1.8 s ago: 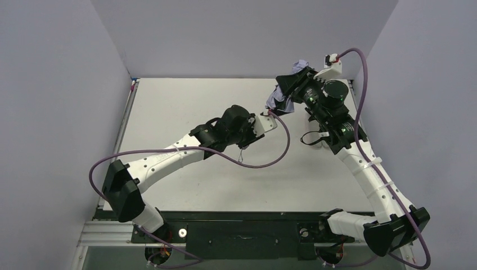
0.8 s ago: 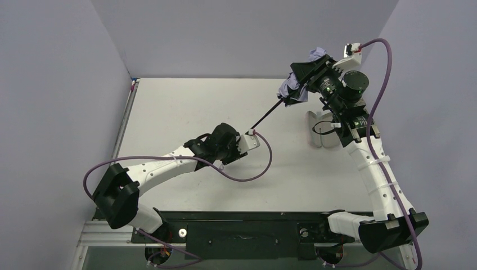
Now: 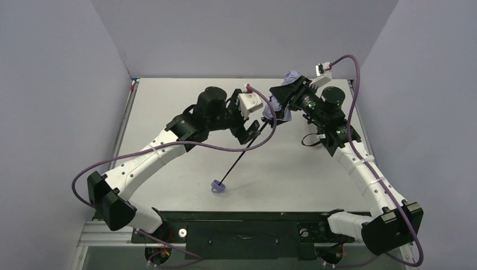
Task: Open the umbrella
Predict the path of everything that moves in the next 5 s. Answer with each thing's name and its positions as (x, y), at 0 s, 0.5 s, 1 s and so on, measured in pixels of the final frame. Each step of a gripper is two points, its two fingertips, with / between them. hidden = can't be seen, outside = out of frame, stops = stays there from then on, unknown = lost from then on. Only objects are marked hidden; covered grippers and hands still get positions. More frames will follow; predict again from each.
lavender and black folding umbrella: (276, 107) (274, 107) (271, 105) (266, 103) (265, 104) (266, 105) (265, 101) (264, 96) (264, 95) (266, 96) (268, 98)
robot's left gripper: (249, 112)/(260, 132) (258, 100)/(271, 113) (272, 106)/(272, 107) (258, 101)/(259, 102) (261, 107)/(261, 109) (261, 109)/(263, 113) (260, 105)/(265, 124) (268, 113)/(269, 115) (259, 95)/(263, 99) (263, 101)/(267, 106) (260, 101)/(264, 105)
robot's right gripper: (272, 88)/(278, 90) (268, 88)/(273, 89) (269, 87)/(274, 88) (281, 84)/(293, 85) (278, 91)/(291, 92) (280, 91)/(282, 91) (275, 94)/(277, 93) (275, 87)/(277, 86) (285, 87)/(295, 88) (274, 94)/(281, 94) (276, 94)/(277, 94)

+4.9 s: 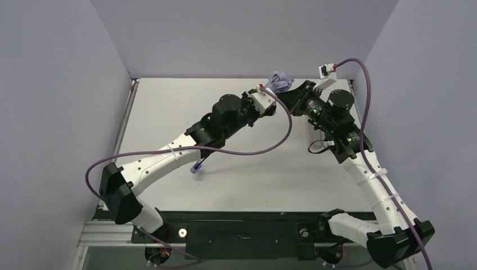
lavender and black folding umbrella: (268, 98) (268, 99) (268, 100) (269, 107) (268, 111) (268, 109) (267, 107) (269, 109) (270, 125) (267, 139) (266, 140)
robot's left gripper: (260, 100)/(264, 105) (258, 100)/(262, 105) (260, 104)/(263, 108) (264, 109)/(267, 113) (266, 113)/(269, 117) (267, 111)/(270, 115) (261, 105)/(264, 109) (261, 109)/(263, 114) (262, 123)/(263, 128) (262, 135)/(261, 140) (262, 136)/(261, 141)
robot's right gripper: (276, 94)/(278, 94) (273, 94)/(277, 94) (277, 97)/(278, 97) (281, 100)/(283, 100) (287, 106)/(289, 105) (294, 119)/(298, 116) (299, 124)/(314, 119) (293, 112)/(305, 104) (288, 139)/(296, 120) (285, 142)/(292, 124) (282, 144)/(282, 140)

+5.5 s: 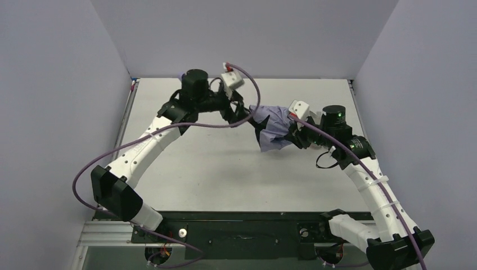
lavender and black folding umbrella: (270, 125) (270, 98) (262, 95) (259, 96) (239, 115) (244, 129) (250, 125) stops
robot's left gripper: (243, 99)/(253, 117) (217, 70)/(230, 67) (230, 60)/(237, 55) (241, 53)/(242, 53) (238, 72)/(239, 73) (234, 75)/(236, 77) (233, 66)/(235, 67) (240, 76)/(242, 76) (250, 88)/(251, 89) (250, 85)/(252, 87) (253, 86)/(255, 87)
robot's right gripper: (285, 135)/(288, 131) (281, 112)/(286, 108) (271, 113)/(276, 109) (267, 119)/(277, 109) (281, 141)/(298, 128) (309, 131)/(329, 127) (305, 132)/(324, 127) (302, 131)/(321, 124) (300, 131)/(317, 124) (278, 123)/(283, 119) (259, 114)/(261, 112)

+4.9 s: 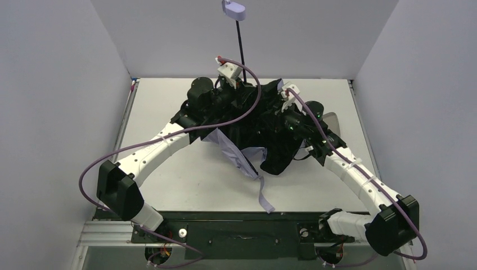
lavender and black folding umbrella: (253, 126) (254, 129) (251, 129) (233, 117) (227, 121) (236, 146) (241, 160) (242, 162) (242, 159) (241, 151) (244, 136)
robot's left gripper: (253, 85)/(254, 87) (253, 83)/(255, 84) (248, 78)/(249, 79) (251, 91)/(253, 93) (256, 93)/(257, 95) (254, 116)/(255, 117) (258, 129)/(258, 131) (259, 131)/(259, 133) (260, 132)/(260, 134) (259, 129)/(259, 131) (257, 108)/(258, 110)
robot's right gripper: (260, 115)/(263, 113) (252, 133)/(261, 118) (261, 152)/(269, 133) (267, 153)/(276, 134) (283, 119)/(300, 107) (282, 115)/(300, 103) (257, 124)/(272, 110) (250, 120)/(261, 109) (272, 98)/(273, 98) (286, 114)/(288, 113) (275, 101)/(284, 97)

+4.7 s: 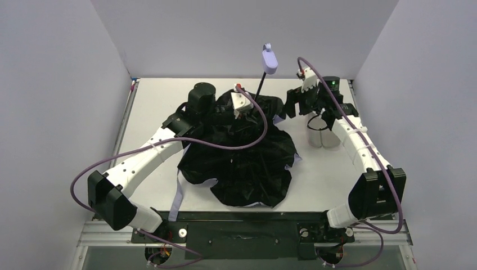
lavender and black folding umbrella: (240, 147) (249, 134) (256, 131) (254, 131) (253, 131) (257, 131) (257, 135) (258, 132) (261, 126) (263, 128) (263, 131)
robot's left gripper: (257, 120)/(257, 123) (258, 101)/(259, 103) (261, 95)/(262, 97) (255, 94)/(256, 95) (255, 88)/(256, 89) (257, 86)/(258, 88) (258, 94)/(259, 95) (258, 92)/(259, 93) (257, 81)/(258, 83) (259, 84)/(260, 85) (259, 85)/(260, 87)
robot's right gripper: (283, 108)/(297, 101) (262, 108)/(266, 106) (254, 115)/(259, 115) (260, 116)/(272, 111) (255, 110)/(264, 98) (244, 104)/(247, 101) (247, 115)/(249, 112) (247, 117)/(250, 111) (250, 121)/(259, 109) (250, 93)/(254, 87) (247, 101)/(249, 98)

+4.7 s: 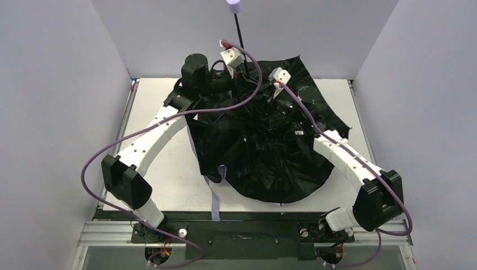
lavender and black folding umbrella: (264, 130) (262, 132) (260, 134) (260, 135) (262, 136) (263, 138) (262, 144) (262, 148) stops
robot's left gripper: (259, 84)/(260, 85) (260, 87)/(261, 89) (259, 87)/(260, 89) (258, 87)/(259, 88) (259, 83)/(260, 84) (251, 65)/(259, 75) (213, 77)/(229, 90) (224, 109)/(235, 122) (249, 119)/(256, 130) (267, 127)/(270, 131) (270, 123)/(272, 124)
robot's right gripper: (247, 96)/(250, 92) (248, 104)/(250, 101) (247, 105)/(249, 102) (247, 106)/(249, 102) (250, 113)/(252, 109) (255, 116)/(256, 114) (254, 115)/(261, 109) (277, 108)/(291, 94) (300, 105)/(315, 81) (303, 109)/(317, 84) (303, 112)/(316, 87)

